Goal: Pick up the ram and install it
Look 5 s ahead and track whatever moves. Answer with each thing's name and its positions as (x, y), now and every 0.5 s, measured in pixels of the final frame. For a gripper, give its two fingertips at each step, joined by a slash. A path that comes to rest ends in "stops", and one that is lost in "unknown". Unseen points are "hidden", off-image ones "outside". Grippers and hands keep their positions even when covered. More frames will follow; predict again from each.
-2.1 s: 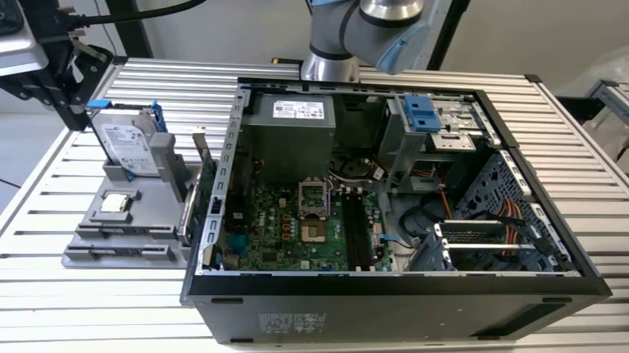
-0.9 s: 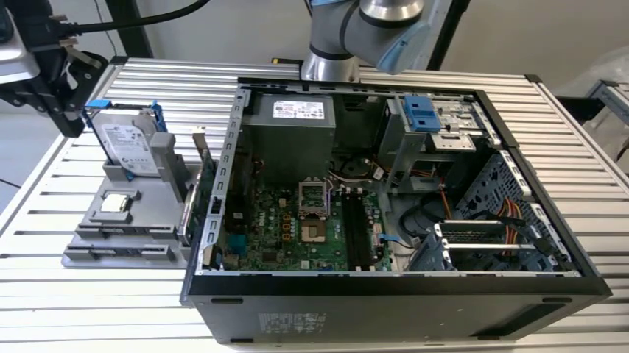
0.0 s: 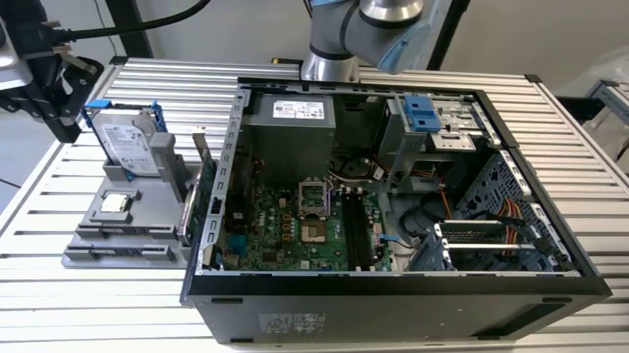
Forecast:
gripper: (71, 136)/(71, 136) (69, 138)/(69, 138) (66, 140)/(66, 140) (64, 142)/(64, 142) (61, 146)/(61, 146) stops

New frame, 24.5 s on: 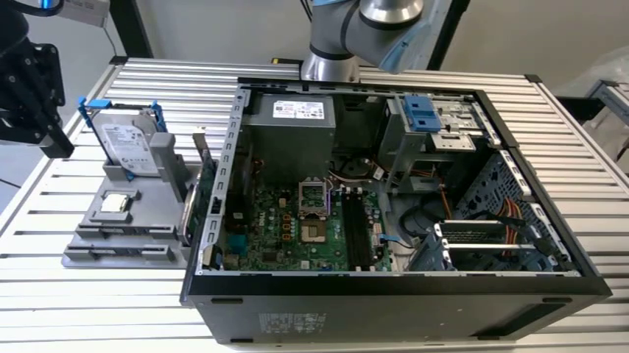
gripper: (62, 152)/(62, 152) (62, 152)/(62, 152) (62, 152)/(62, 152) (62, 152)/(62, 152) (71, 116)/(36, 176) (71, 116)/(36, 176) (72, 116)/(36, 176) (73, 117)/(37, 177) (74, 119)/(39, 179) stops

